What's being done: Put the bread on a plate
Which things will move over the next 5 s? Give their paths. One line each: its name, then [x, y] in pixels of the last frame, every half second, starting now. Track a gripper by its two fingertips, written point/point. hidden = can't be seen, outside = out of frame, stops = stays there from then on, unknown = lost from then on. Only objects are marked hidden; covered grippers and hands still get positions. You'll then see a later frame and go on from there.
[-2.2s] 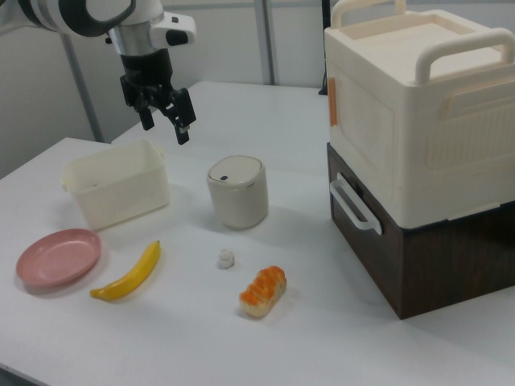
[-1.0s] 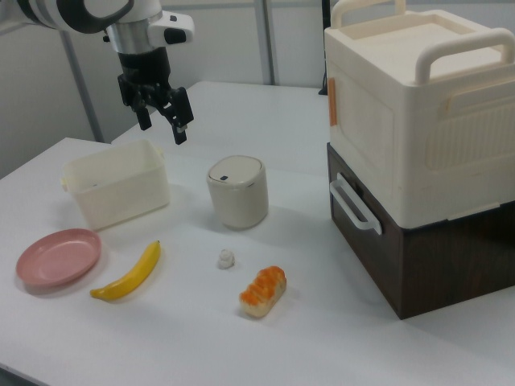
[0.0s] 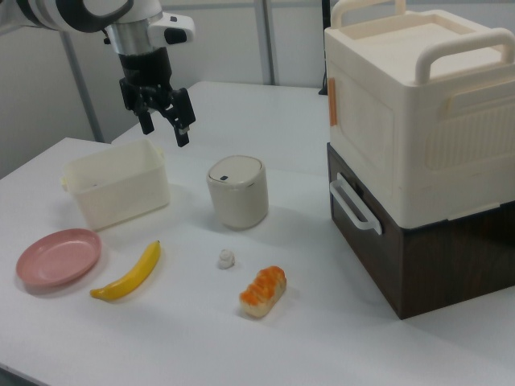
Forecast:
bread roll: [263, 291] [263, 291] [263, 291] [263, 291] [263, 291] [263, 290] [263, 289] [264, 289] [265, 290] [237, 276] [165, 240]
gripper: [183, 144]/[151, 133] [188, 145]/[156, 136] [206, 174]/[175, 170] [256, 221]/[224, 218] [289, 273]/[254, 272] [288, 282]/[254, 283] [290, 270]/[255, 271] [283, 278]/[249, 279] [279, 291]/[249, 291] [271, 283]/[263, 283] [183, 223]/[179, 223]

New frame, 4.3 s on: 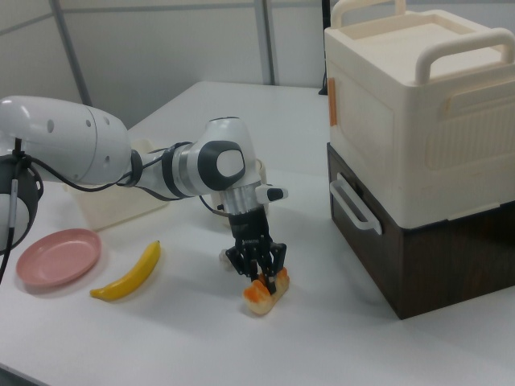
bread roll: [266, 291] [195, 255] [123, 219] [93, 224] [76, 243] [59, 261] stops
gripper: [274, 294]/[260, 294] [229, 242]/[221, 243] [130, 213]/[126, 214] [73, 236]/[69, 237] [60, 254]/[56, 255] [62, 248]/[44, 254] [84, 224]/[58, 231] [155, 153]/[131, 144] [188, 144]/[164, 130] [193, 141]/[163, 131] [185, 135]/[155, 123]

